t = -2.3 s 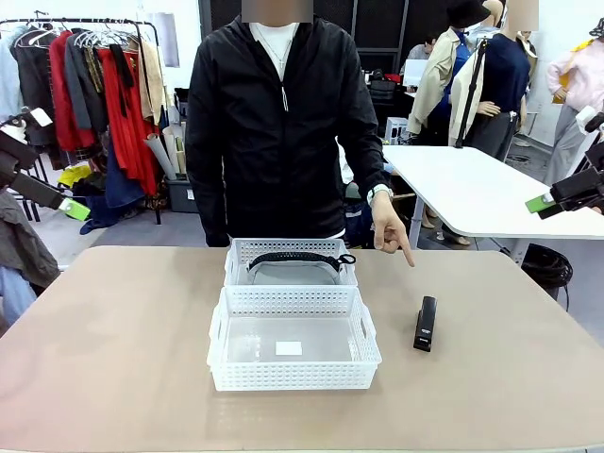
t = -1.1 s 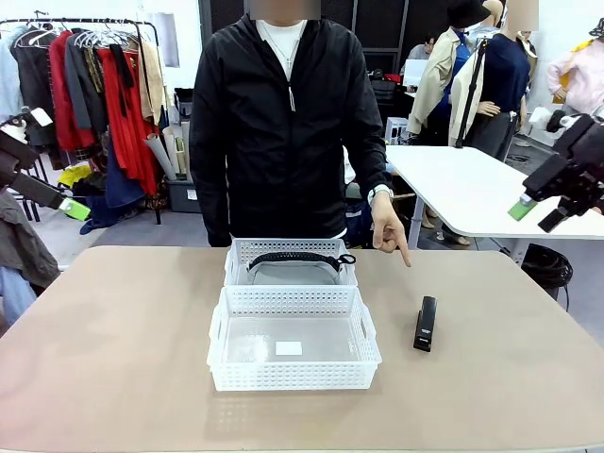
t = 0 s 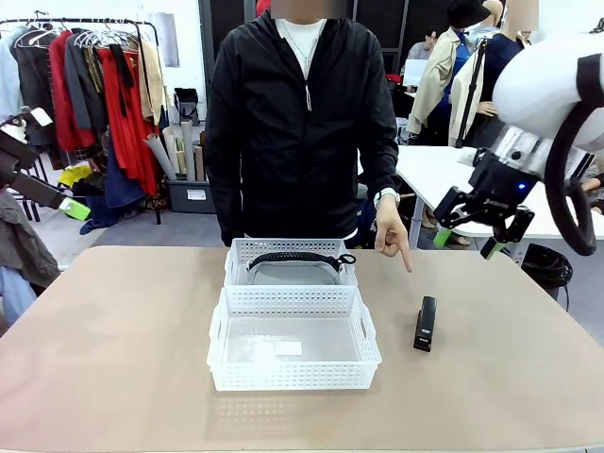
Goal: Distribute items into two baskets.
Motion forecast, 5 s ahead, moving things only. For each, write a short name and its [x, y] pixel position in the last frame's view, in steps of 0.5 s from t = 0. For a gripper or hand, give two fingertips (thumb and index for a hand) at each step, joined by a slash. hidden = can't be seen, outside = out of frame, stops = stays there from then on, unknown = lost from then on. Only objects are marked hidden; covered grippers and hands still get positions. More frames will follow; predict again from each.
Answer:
robot's right gripper: [484, 258]/[440, 245] [473, 269]/[426, 260] [457, 288]/[411, 281] [450, 304]/[406, 297] [448, 319]/[405, 311] [448, 326]/[406, 318] [448, 326]/[406, 318] [449, 327]/[407, 318] [457, 335]/[414, 324] [449, 338]/[405, 323] [445, 343]/[408, 331]

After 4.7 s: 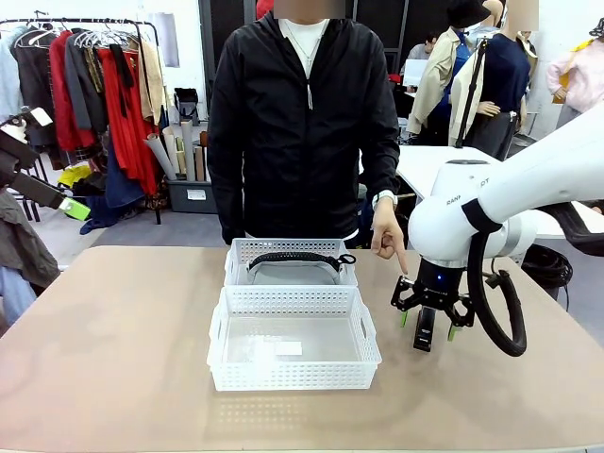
black stapler: [426, 324] [426, 324] [427, 323] [427, 322] [449, 292] [468, 263] [479, 228] [483, 222] stops
hand on the left: outside outside outside outside outside outside outside outside [266, 248]/[262, 261] [300, 213]/[301, 226] [308, 236]/[293, 262]
hand on the right: [375, 252]/[406, 273] [375, 252]/[406, 273] [365, 248]/[387, 266] [348, 241]/[356, 254] [349, 253]/[355, 265] [349, 257]/[355, 270] stops
robot's right gripper: [448, 340]/[405, 325] [440, 344]/[411, 335] [432, 338]/[417, 333] [432, 338]/[417, 334] [455, 308]/[440, 304] [476, 279]/[461, 277] [493, 242]/[480, 244] [500, 233]/[488, 236] stops

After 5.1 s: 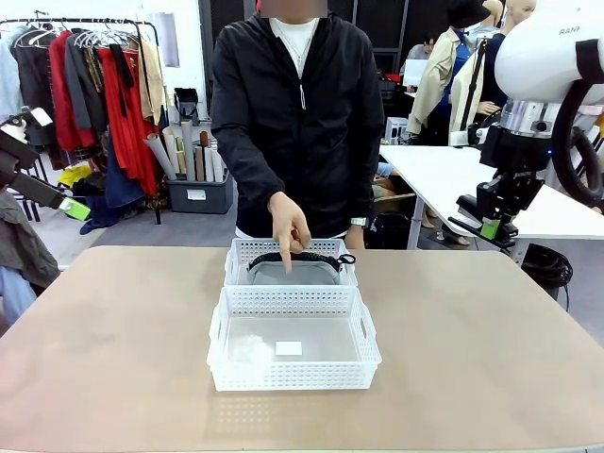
black stapler: [483, 222] [479, 222] [457, 215] [417, 217] [387, 225] [359, 237] [331, 253] [307, 274] [296, 295] [294, 316] [294, 330]
hand on the left: [308, 244]/[289, 273] [302, 243]/[285, 270] [298, 244]/[281, 272] [295, 242]/[279, 270] [298, 245]/[280, 273] [300, 246]/[281, 275] [299, 246]/[279, 273] [295, 244]/[277, 270] [288, 240]/[274, 262] [278, 234]/[273, 251] outside
robot's right gripper: [500, 234]/[488, 237] [499, 234]/[487, 237] [476, 224]/[465, 228] [437, 223]/[427, 230] [402, 233]/[394, 240] [377, 243]/[370, 253] [345, 258]/[340, 269] [323, 277]/[322, 289] [306, 294]/[305, 307] [308, 319]/[308, 332] [308, 329]/[308, 342]

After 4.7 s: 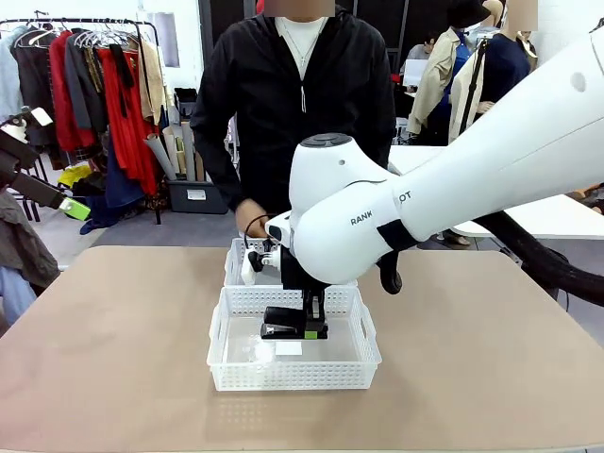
black stapler: [293, 325] [295, 333] [297, 342] stops
robot's right gripper: [308, 324]/[308, 337] [308, 333]/[308, 346] [311, 338]/[311, 352] [314, 321]/[314, 349] [321, 305]/[320, 341] [321, 309]/[320, 345] [321, 308]/[320, 343] [330, 298]/[328, 331] [386, 256]/[381, 271] [460, 254]/[448, 252] [508, 242]/[498, 223]

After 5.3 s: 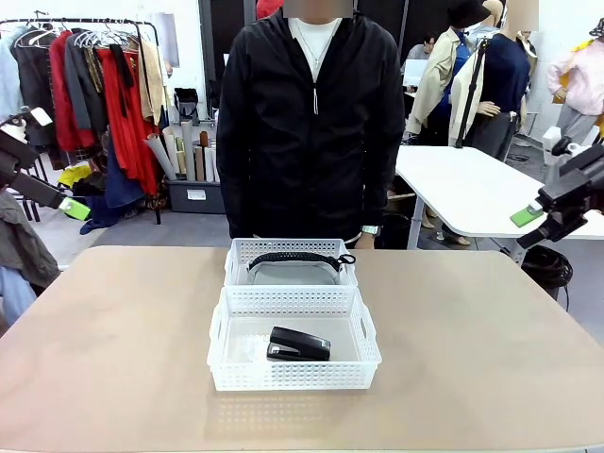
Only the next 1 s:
robot's right gripper: [520, 247]/[513, 224] [522, 256]/[520, 238] [525, 241]/[529, 230]

